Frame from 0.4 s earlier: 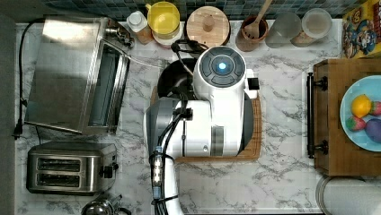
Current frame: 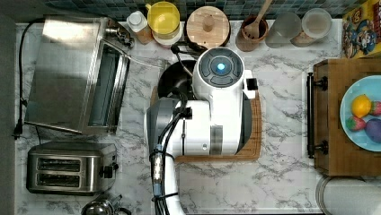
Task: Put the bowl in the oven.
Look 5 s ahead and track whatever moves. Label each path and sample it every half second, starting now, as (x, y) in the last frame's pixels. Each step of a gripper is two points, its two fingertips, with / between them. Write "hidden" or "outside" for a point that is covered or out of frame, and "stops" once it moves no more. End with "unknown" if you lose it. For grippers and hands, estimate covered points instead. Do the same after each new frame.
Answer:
black bowl: (182, 84) (167, 88) (151, 91) hidden hidden hidden hidden hidden hidden (111, 94) (110, 93)
gripper: (212, 105)/(207, 101) (205, 93)/(200, 90) (181, 98)/(176, 96) (168, 101)/(163, 100) (155, 102)/(150, 101) (143, 99)/(138, 98) (129, 93)/(124, 91) (123, 84)/(119, 82) (115, 91)/(110, 89) (119, 94)/(114, 91) (120, 96)/(108, 86)

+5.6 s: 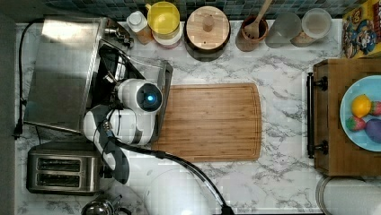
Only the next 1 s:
black bowl: (105, 90) (99, 87) (94, 83)
gripper: (121, 93)/(110, 82) (123, 88)/(112, 77) (131, 84)/(120, 72)

